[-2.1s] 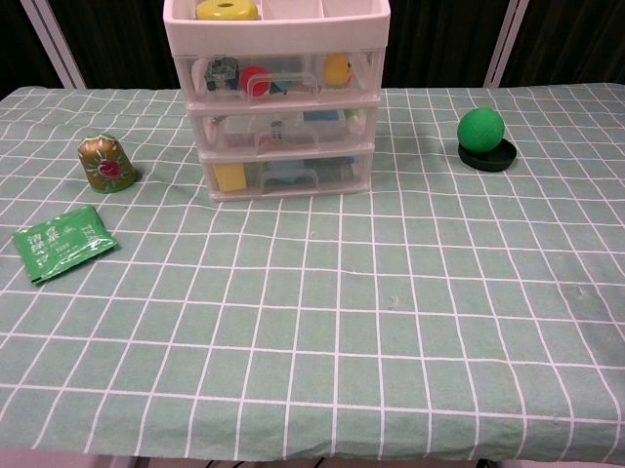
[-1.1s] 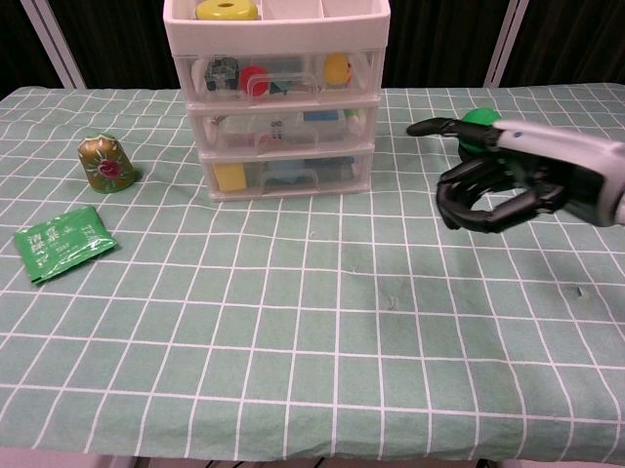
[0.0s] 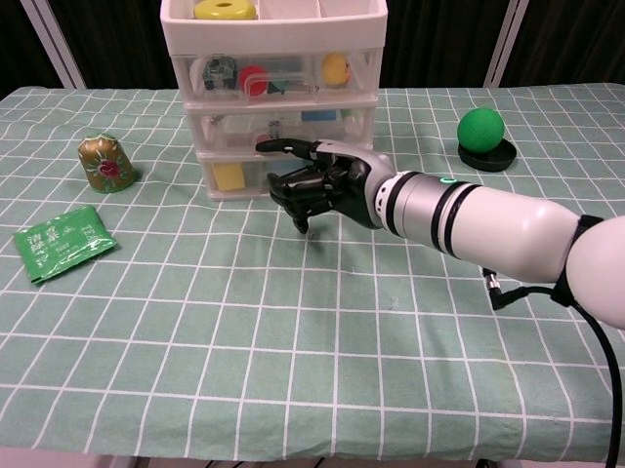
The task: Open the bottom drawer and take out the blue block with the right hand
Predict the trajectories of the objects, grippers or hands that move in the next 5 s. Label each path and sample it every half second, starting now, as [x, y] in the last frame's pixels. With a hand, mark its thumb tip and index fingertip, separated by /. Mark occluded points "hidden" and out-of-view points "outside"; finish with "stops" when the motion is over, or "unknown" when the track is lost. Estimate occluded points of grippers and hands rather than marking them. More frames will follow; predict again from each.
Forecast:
blue and white block: [318, 117] [317, 120] [317, 123] [317, 123] [317, 123] [317, 123] [317, 122] [317, 115] [320, 110] [324, 117] [336, 136]
clear plastic drawer: [281, 121] [279, 123] [279, 126] [279, 126] [279, 126] [279, 126] [279, 124] [279, 118] [284, 113] [287, 123] [296, 144]
right robot hand: [270, 177]/[256, 147] [273, 180]/[248, 161] [279, 196]/[247, 172] [306, 189]/[271, 141] [350, 160]/[315, 102] [356, 161]/[321, 104] [347, 162]/[313, 112] [346, 154]/[315, 105] [351, 145]/[323, 101] [363, 150]/[333, 110] [386, 164]/[351, 135]

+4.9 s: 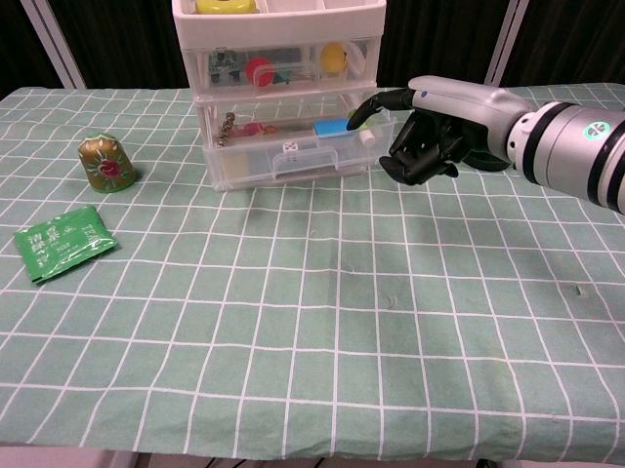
blue and white block: [333, 131] [346, 159] [345, 155] [345, 154] [345, 154] [345, 154] [345, 154] [337, 147] [347, 112] [423, 172] [386, 260]
clear plastic drawer: [294, 138] [305, 164] [303, 160] stops
right robot hand: [382, 160]/[348, 129] [400, 180]/[365, 160] [396, 157]/[357, 106] [366, 138]/[332, 86] [339, 145]/[317, 106] [341, 160]/[322, 128] [343, 166]/[327, 142] [341, 162]/[322, 137] [351, 130]/[330, 96] [425, 191]/[401, 157] [400, 268]/[367, 230]

